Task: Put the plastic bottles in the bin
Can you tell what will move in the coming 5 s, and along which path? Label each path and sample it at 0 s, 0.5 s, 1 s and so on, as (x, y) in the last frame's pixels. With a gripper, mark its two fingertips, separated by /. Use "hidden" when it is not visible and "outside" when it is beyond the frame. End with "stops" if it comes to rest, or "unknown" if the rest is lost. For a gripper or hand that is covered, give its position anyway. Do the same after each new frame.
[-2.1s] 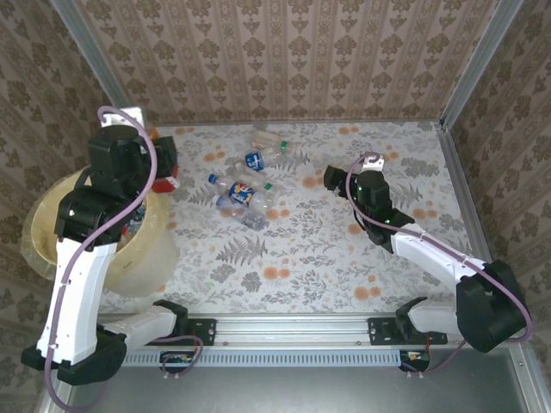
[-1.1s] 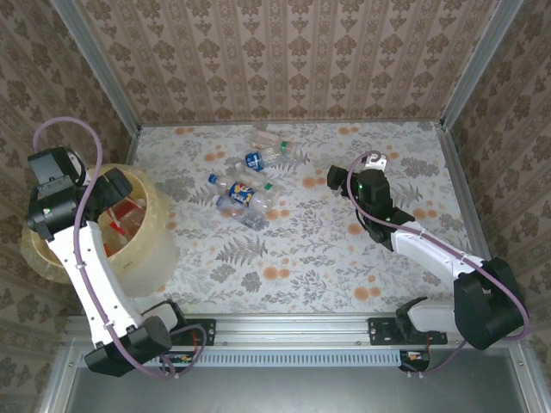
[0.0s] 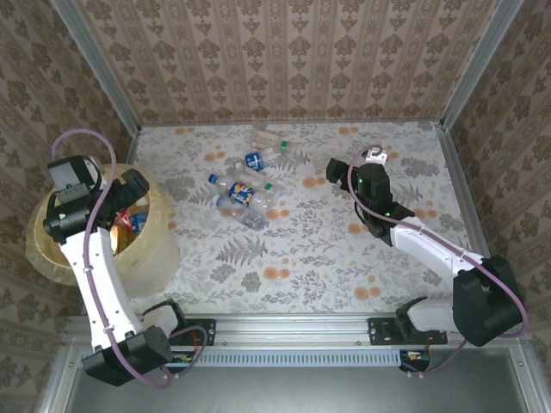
clear green-capped bottle: (256, 179) (256, 179) (256, 179) (257, 178) (260, 176) (262, 175) (261, 171) (237, 147) (164, 158) hidden hidden
clear bottle with pale blue cap: (241, 213) (241, 213) (241, 213) (240, 214) (238, 216) (228, 229) (216, 244) (206, 253) stops
blue-label water bottle: (261, 159) (261, 159) (261, 159) (263, 159) (266, 157) (272, 154) stops
Pepsi bottle: (243, 194) (243, 194) (243, 194) (242, 195) (241, 196) (237, 201) (234, 208) stops
robot's left gripper: (110, 204)/(139, 183) (140, 170)/(175, 159) (221, 152)/(253, 146) (235, 162)/(262, 150) (243, 176)/(264, 165) (254, 177)/(274, 169) (255, 170)/(270, 168) (233, 140)/(250, 138) (148, 146)/(169, 141) (69, 181)/(90, 171) (46, 232)/(77, 210)
robot's right gripper: (336, 160)/(365, 168) (337, 161)/(366, 168) (341, 170)/(370, 176) (338, 181)/(367, 184) (341, 183)/(371, 185) (341, 184)/(371, 186) (341, 185)/(371, 188) (333, 181)/(361, 181) (324, 182)/(352, 181) (315, 176)/(343, 174) (307, 168)/(334, 163)

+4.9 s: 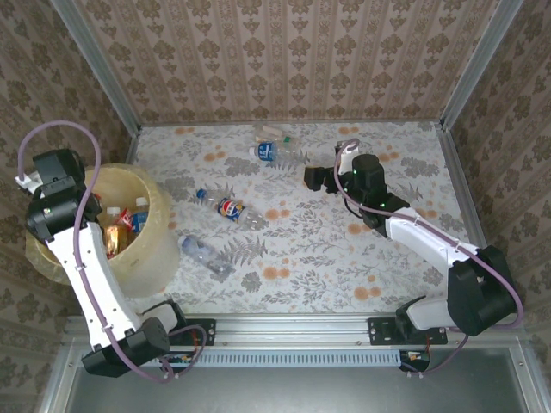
clear bottle with pale blue cap: (206, 254) (206, 254) (206, 254) (206, 254) (206, 254) (208, 249) (213, 224) (221, 174) hidden hidden hidden
robot's left gripper: (46, 229)/(74, 210) (56, 219)/(90, 196) (159, 180)/(194, 170) (214, 229)/(246, 219) (204, 263)/(229, 245) (211, 263)/(224, 250) (216, 236)/(230, 227) (220, 179)/(239, 177) (163, 137)/(186, 136) (75, 199)/(98, 189) (64, 218)/(105, 196)
robot's right gripper: (308, 168)/(335, 163) (306, 170)/(333, 164) (306, 172)/(334, 166) (317, 185)/(345, 178) (325, 190)/(355, 181) (329, 190)/(359, 181) (329, 190)/(359, 181) (328, 187)/(358, 181) (322, 179)/(352, 173) (313, 176)/(341, 169) (308, 174)/(337, 166)

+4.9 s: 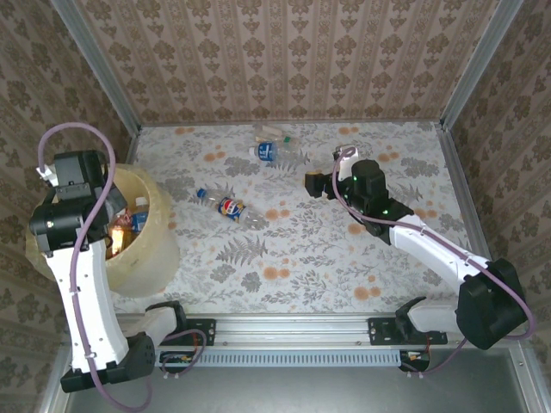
blue-label water bottle: (275, 151) (275, 151) (275, 151) (275, 151) (273, 151) (271, 151) (270, 151) (267, 151) (272, 154) (278, 160) (275, 170)
robot's left gripper: (63, 219)/(102, 197) (85, 207)/(124, 185) (130, 183)/(161, 165) (184, 164)/(208, 154) (200, 165)/(225, 155) (198, 165)/(224, 155) (200, 167)/(226, 156) (200, 167)/(226, 156) (212, 165)/(239, 165) (243, 149)/(262, 177) (270, 150)/(279, 180)
robot's right gripper: (309, 173)/(337, 166) (302, 171)/(330, 163) (287, 165)/(314, 159) (275, 146)/(300, 145) (281, 147)/(303, 157) (277, 147)/(296, 160) (271, 147)/(289, 157) (272, 149)/(284, 157) (281, 154)/(292, 159) (291, 159)/(303, 156) (288, 170)/(299, 164)

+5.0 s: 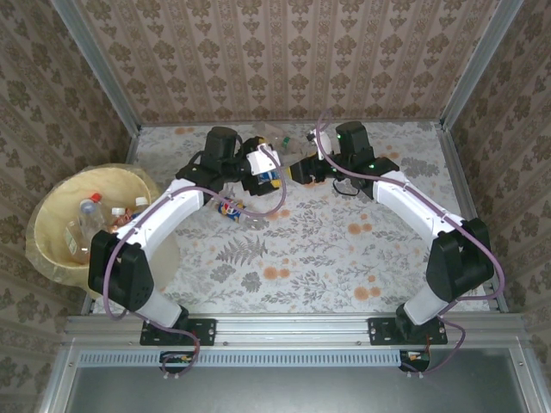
blue-label water bottle: (275, 170) (274, 171) (240, 152) (204, 178) (167, 204) (131, 230) (131, 231) (131, 233) hidden hidden hidden
robot's left gripper: (270, 150)/(279, 180) (272, 160)/(277, 180) (230, 134)/(246, 148) (139, 153)/(164, 152) (91, 194)/(117, 184) (99, 195)/(138, 178) (119, 182)/(154, 166) (162, 156)/(189, 151) (178, 152)/(205, 153) (177, 152)/(206, 154) (177, 155)/(205, 158)
robot's right gripper: (288, 170)/(299, 164) (284, 170)/(295, 163) (285, 161)/(303, 144) (295, 140)/(321, 134) (296, 142)/(323, 139) (296, 143)/(323, 140) (292, 145)/(318, 143) (288, 137)/(309, 142) (280, 127)/(301, 133) (272, 143)/(289, 148) (272, 149)/(287, 155)

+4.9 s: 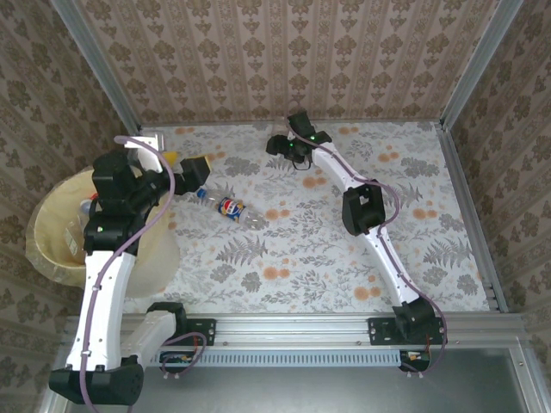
clear green-capped bottle: (280, 134) (280, 133) (273, 138) (269, 132) (270, 124) (267, 135) (257, 142) (252, 148) (235, 147) (197, 148) (147, 161)
robot's left gripper: (177, 154)/(206, 157) (175, 155)/(205, 159) (177, 158)/(206, 162) (185, 157)/(213, 157) (216, 146)/(237, 139) (231, 141)/(248, 131) (243, 137)/(258, 126) (250, 134)/(258, 129) (235, 132)/(247, 129) (192, 132)/(208, 128) (119, 135)/(144, 130)
robot's right gripper: (271, 149)/(287, 154) (275, 150)/(287, 155) (276, 155)/(286, 157) (270, 153)/(280, 152) (283, 146)/(294, 143) (278, 166)/(288, 163) (265, 169)/(272, 166) (259, 180)/(270, 174) (269, 176)/(292, 162) (302, 159)/(332, 154) (303, 157)/(331, 157)

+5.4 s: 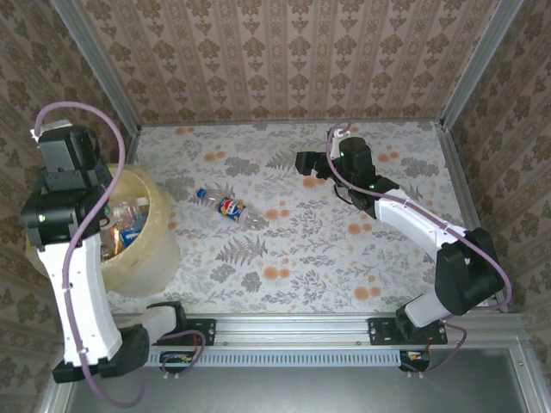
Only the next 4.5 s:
clear green-capped bottle: (93, 191) hidden hidden hidden hidden (115, 224) stops
robot's left gripper: (59, 172)/(86, 163) (18, 220)/(43, 207) (31, 204)/(74, 187) (58, 222)/(84, 207) (58, 202)/(95, 180) (90, 202)/(119, 181) (105, 190)/(134, 167) (127, 195)/(151, 173) (115, 191)/(140, 168) (115, 183)/(141, 162)
robot's right gripper: (300, 155)/(327, 154) (295, 146)/(323, 144) (296, 148)/(323, 146) (296, 149)/(323, 147) (287, 152)/(312, 150) (275, 168)/(300, 161) (265, 181)/(287, 170) (241, 216)/(259, 198) (245, 218)/(258, 205) (245, 217)/(256, 206)

